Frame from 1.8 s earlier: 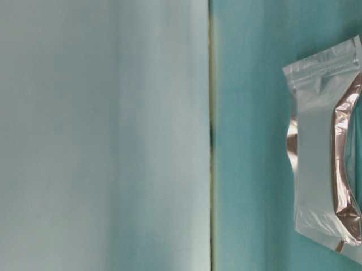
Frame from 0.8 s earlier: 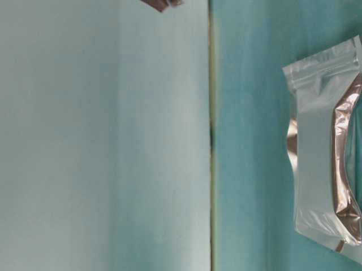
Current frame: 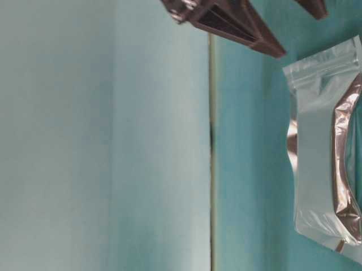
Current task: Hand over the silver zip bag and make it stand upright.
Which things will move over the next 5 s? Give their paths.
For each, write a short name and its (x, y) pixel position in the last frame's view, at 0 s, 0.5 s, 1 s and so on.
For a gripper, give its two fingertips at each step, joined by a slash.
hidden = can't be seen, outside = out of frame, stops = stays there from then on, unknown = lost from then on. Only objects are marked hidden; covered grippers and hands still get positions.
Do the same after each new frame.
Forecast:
silver zip bag: (328, 150) (328, 150) (328, 150) (328, 150) (323, 152) (292, 151) (247, 112) (222, 94) (209, 112) (209, 109) (219, 115)
left gripper: (283, 55)/(324, 16) (302, 79)/(333, 43) (298, 106)/(328, 68) (303, 116)/(328, 82) (321, 106)/(324, 103) (268, 110)/(271, 106) (194, 95)/(196, 92) (167, 93)/(168, 91) (155, 113)/(157, 112) (163, 112)/(163, 111) (173, 117)/(173, 116)

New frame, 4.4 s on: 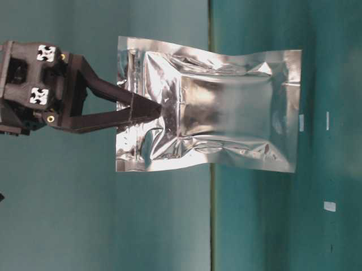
silver zip bag: (207, 107) (217, 114) (227, 121) (232, 124) (234, 126) (235, 126) (236, 127) (236, 127) (237, 127) stops
left gripper: (161, 111)/(161, 110) (171, 116)/(171, 115) (181, 122)/(181, 121) (186, 127)/(186, 125) (188, 129)/(188, 128) (190, 130)/(190, 129) (191, 132)/(191, 131) (193, 132)/(193, 131) (195, 132)/(195, 130) (196, 131)/(196, 130) (198, 130)/(198, 129)
right gripper: outside outside outside outside outside outside (239, 228)/(224, 220) (267, 184)/(246, 183) (287, 129)/(260, 137) (287, 118)/(271, 123) (285, 118)/(281, 119)

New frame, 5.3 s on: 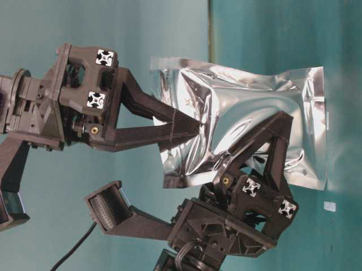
left gripper: (200, 128)/(200, 127) (204, 126)/(198, 129) (209, 117)/(180, 133) (171, 115)/(154, 123) (135, 94)/(130, 97) (114, 59)/(114, 65) (110, 37)/(111, 31) (106, 23)/(109, 2) (107, 22)/(110, 1) (109, 21)/(112, 1) (111, 21)/(113, 0)

